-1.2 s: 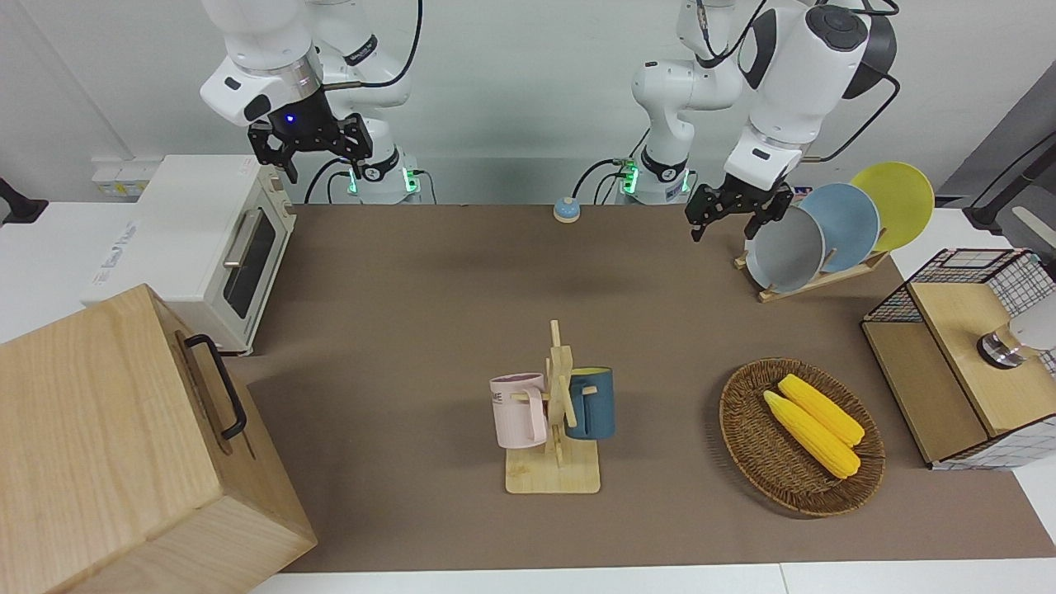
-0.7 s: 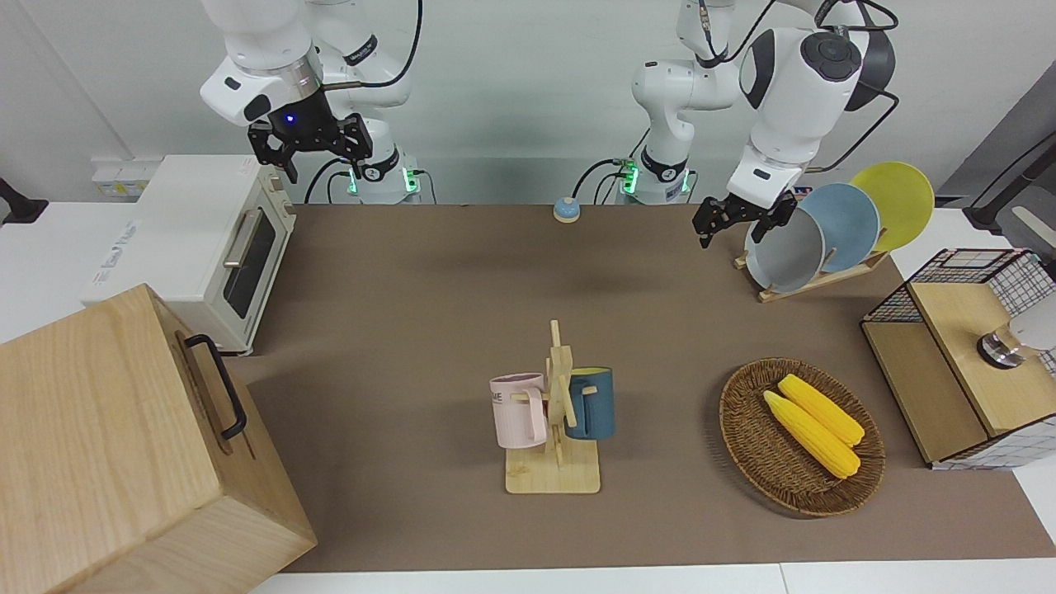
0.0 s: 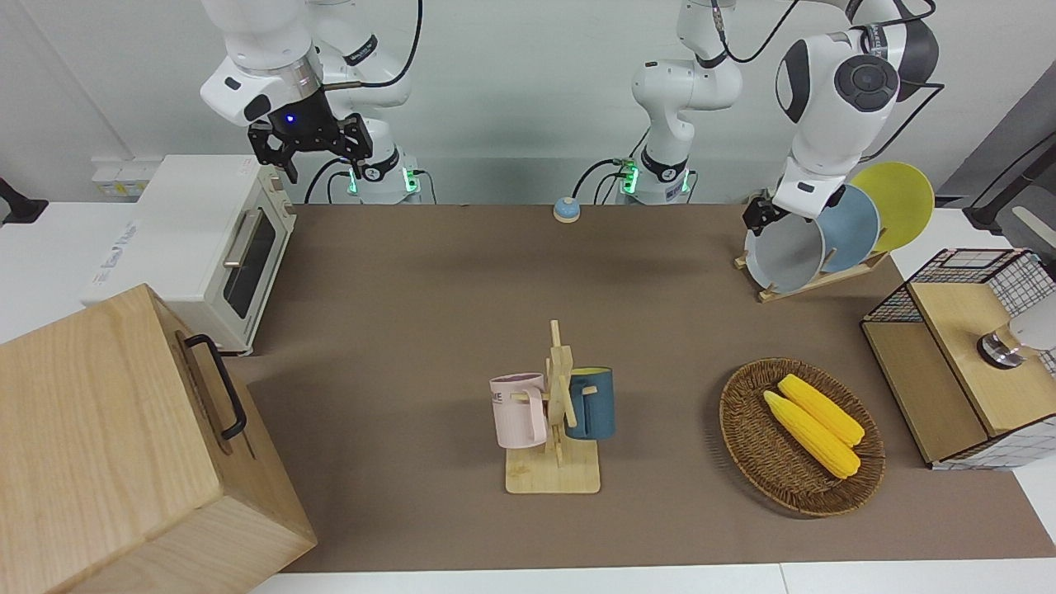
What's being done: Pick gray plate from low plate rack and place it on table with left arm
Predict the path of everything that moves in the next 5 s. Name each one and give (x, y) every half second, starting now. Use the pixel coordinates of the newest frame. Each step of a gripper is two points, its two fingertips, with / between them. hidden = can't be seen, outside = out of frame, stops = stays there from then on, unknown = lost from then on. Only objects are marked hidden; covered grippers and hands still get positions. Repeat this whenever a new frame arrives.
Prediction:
gray plate: (785, 249) (785, 249) (785, 249) (784, 249) (787, 248) (760, 246) (729, 244) (700, 244) (681, 252) (673, 259) (676, 267)
robot's left gripper: (755, 232)/(802, 219) (779, 229)/(827, 216) (787, 239)/(833, 226) (800, 239)/(818, 234) (808, 237)/(814, 236) (820, 225)/(826, 224) (782, 224)/(788, 223) (730, 233)/(736, 232) (707, 241)/(712, 241) (699, 250)/(705, 249) (697, 252)/(725, 247)

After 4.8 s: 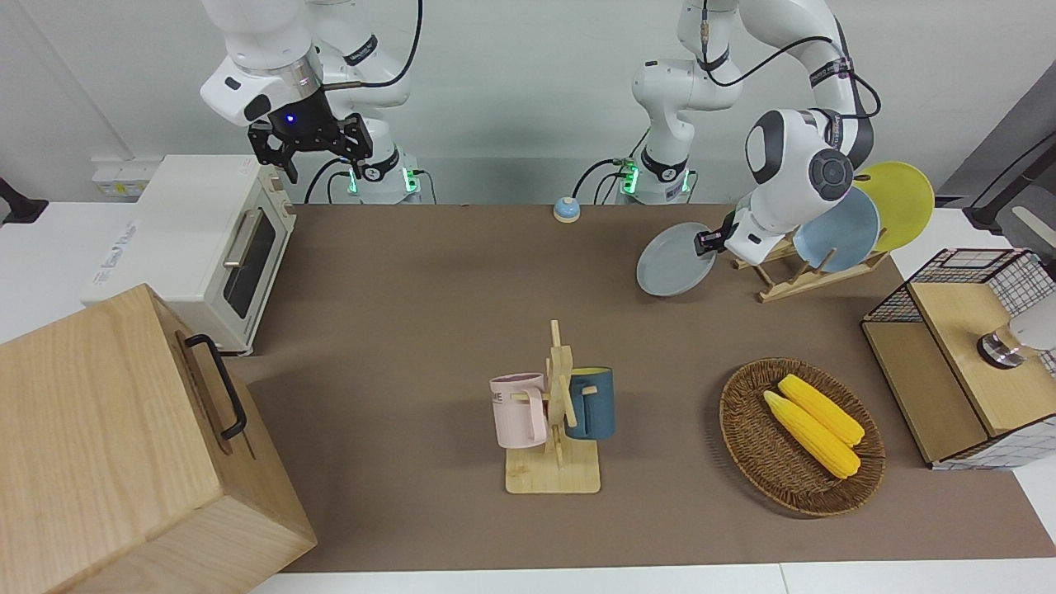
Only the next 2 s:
robot's left gripper: (700, 251)/(716, 249) (698, 252)/(731, 246) (717, 254)/(757, 247) (747, 250)/(792, 242) (760, 241)/(808, 233)

